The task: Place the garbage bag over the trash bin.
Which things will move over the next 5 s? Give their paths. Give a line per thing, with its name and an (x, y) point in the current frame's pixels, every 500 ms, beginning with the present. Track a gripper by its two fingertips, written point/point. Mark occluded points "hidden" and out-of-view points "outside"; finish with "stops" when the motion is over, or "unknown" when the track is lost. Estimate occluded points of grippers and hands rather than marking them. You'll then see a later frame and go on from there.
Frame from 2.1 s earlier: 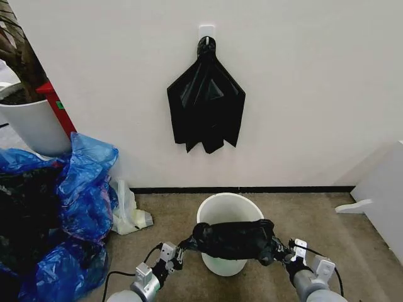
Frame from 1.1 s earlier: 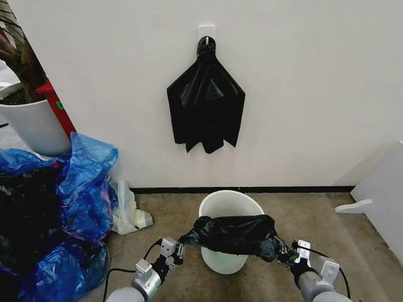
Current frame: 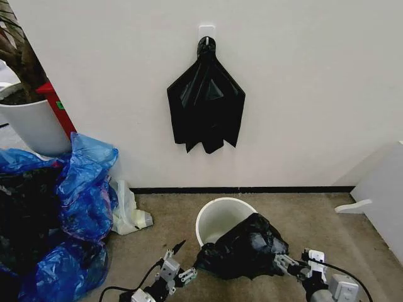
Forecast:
black garbage bag: (242, 250) (238, 247) (235, 243) (232, 239) (231, 234) (228, 239) (229, 244) (230, 248) (230, 245) (229, 239) (227, 236)
robot's left gripper: (184, 243)/(201, 256) (183, 240)/(206, 258) (175, 236)/(196, 255) (159, 216)/(181, 230) (156, 220)/(178, 233) (160, 227)/(180, 243) (160, 234)/(180, 248) (161, 235)/(181, 249) (158, 235)/(178, 248) (156, 225)/(176, 237) (153, 231)/(173, 238)
robot's right gripper: (302, 250)/(275, 245) (297, 246)/(269, 241) (300, 236)/(273, 229) (304, 231)/(279, 222) (314, 248)/(287, 235) (306, 264)/(280, 248) (302, 278)/(277, 262) (301, 280)/(278, 264) (298, 254)/(276, 243) (294, 239)/(273, 230) (286, 235)/(267, 226)

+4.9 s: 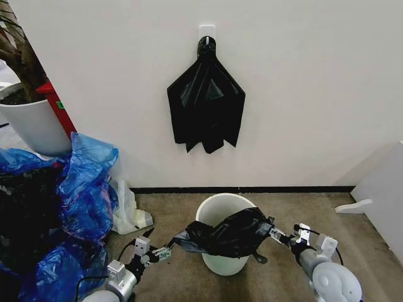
black garbage bag: (227, 235) (228, 243) (229, 246) (231, 250) (233, 253) (233, 253) (232, 253) (233, 252) (229, 247) (225, 242) (226, 238)
robot's right gripper: (289, 233)/(269, 225) (292, 244)/(271, 236) (296, 255)/(273, 250) (293, 250)/(272, 253) (281, 254)/(267, 275) (278, 253)/(264, 274) (272, 251)/(262, 274) (277, 250)/(268, 272) (265, 236)/(258, 248) (275, 220)/(263, 218) (273, 218)/(264, 203)

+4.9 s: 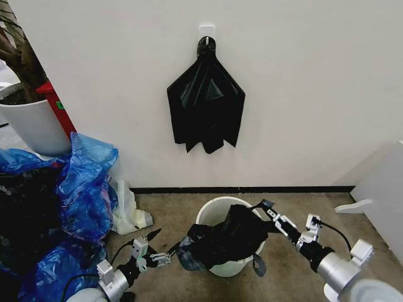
black garbage bag: (225, 238) (227, 237) (229, 233) (230, 232) (228, 236) (231, 238) (231, 239) (230, 239) (231, 239) (233, 240) (235, 241)
robot's left gripper: (160, 231)/(178, 243) (160, 230)/(178, 242) (164, 227)/(182, 241) (164, 228)/(182, 242) (164, 228)/(182, 242) (162, 228)/(180, 242) (159, 227)/(177, 240) (165, 217)/(184, 231) (165, 216)/(183, 230) (163, 217)/(182, 231) (151, 199)/(172, 205)
robot's right gripper: (273, 217)/(263, 205) (272, 216)/(261, 198) (284, 214)/(270, 193) (293, 211)/(277, 191) (280, 208)/(261, 203) (282, 217)/(264, 230) (284, 194)/(263, 208) (277, 197)/(255, 208) (311, 227)/(287, 226) (299, 204)/(273, 203) (298, 163)/(275, 170)

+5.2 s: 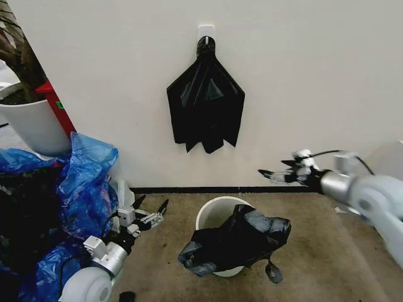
black garbage bag: (236, 241) (236, 241) (236, 241) (236, 241) (229, 239) (219, 234) (213, 226) (222, 216) (224, 218) (220, 224) (220, 223)
white trash bin: (227, 235) (228, 235) (228, 235) (227, 235) (225, 232) (223, 227) (224, 216) (235, 217) (238, 224) (234, 230) (234, 231)
robot's left gripper: (143, 196)/(164, 200) (138, 189)/(159, 191) (137, 182)/(160, 185) (140, 181)/(162, 184) (139, 179)/(162, 181) (139, 177)/(162, 179) (138, 174)/(161, 176) (136, 174)/(159, 174) (139, 176)/(162, 177) (140, 178)/(163, 179) (144, 177)/(167, 179)
robot's right gripper: (276, 162)/(258, 170) (244, 166)/(231, 179) (239, 189)/(228, 202) (233, 195)/(223, 209) (225, 201)/(221, 207) (229, 201)/(229, 201) (240, 199)/(240, 199) (262, 207)/(262, 207) (263, 229)/(263, 229) (260, 233)/(260, 233) (265, 235)/(256, 232)

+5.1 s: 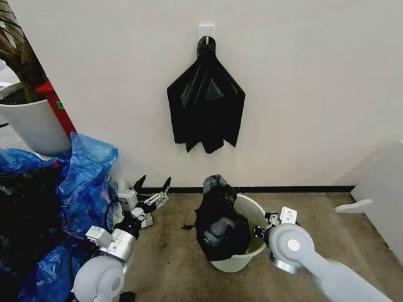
robot's left gripper: (144, 177)/(167, 179) (143, 178)/(166, 180) (144, 181)/(167, 183) (150, 175)/(172, 178) (181, 176)/(204, 183) (190, 184)/(213, 191) (195, 190)/(219, 196) (203, 199)/(227, 203) (201, 202)/(225, 207) (204, 207)/(227, 212) (201, 213)/(224, 217)
robot's right gripper: (267, 234)/(256, 230) (289, 209)/(263, 203) (247, 199)/(221, 199) (258, 211)/(234, 217) (276, 209)/(250, 212) (284, 204)/(258, 205) (290, 197)/(264, 197) (305, 206)/(277, 203) (316, 212)/(286, 209) (319, 216)/(289, 213) (321, 218)/(291, 214)

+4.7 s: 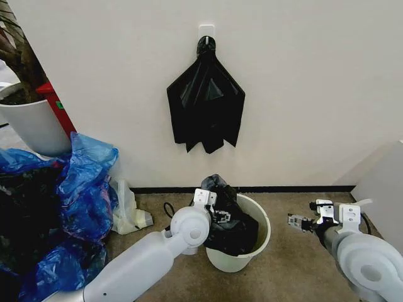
black garbage bag: (224, 219) (224, 219) (224, 218) (229, 223) (225, 217) (214, 204) (203, 191) (201, 187) (199, 187) (196, 188) (194, 189)
white trash bin: (236, 232) (235, 231) (234, 230) (240, 234) (237, 225) (227, 207) (218, 189) (211, 185) (208, 185) (206, 186) (203, 187)
robot's left gripper: (203, 209)/(226, 213) (202, 215)/(224, 219) (206, 217)/(221, 220) (213, 221)/(216, 221) (214, 213)/(214, 213) (197, 179)/(198, 179) (186, 176)/(186, 176) (182, 170)/(183, 170) (181, 170)/(182, 170) (177, 169)/(178, 169) (174, 170)/(175, 170)
robot's right gripper: (320, 217)/(290, 214) (321, 218)/(291, 214) (322, 217)/(292, 213) (323, 217)/(293, 213) (322, 209)/(291, 205) (311, 177)/(281, 178) (277, 170)/(250, 175) (238, 171)/(212, 181) (231, 174)/(208, 182) (222, 178)/(213, 181) (222, 178)/(222, 178)

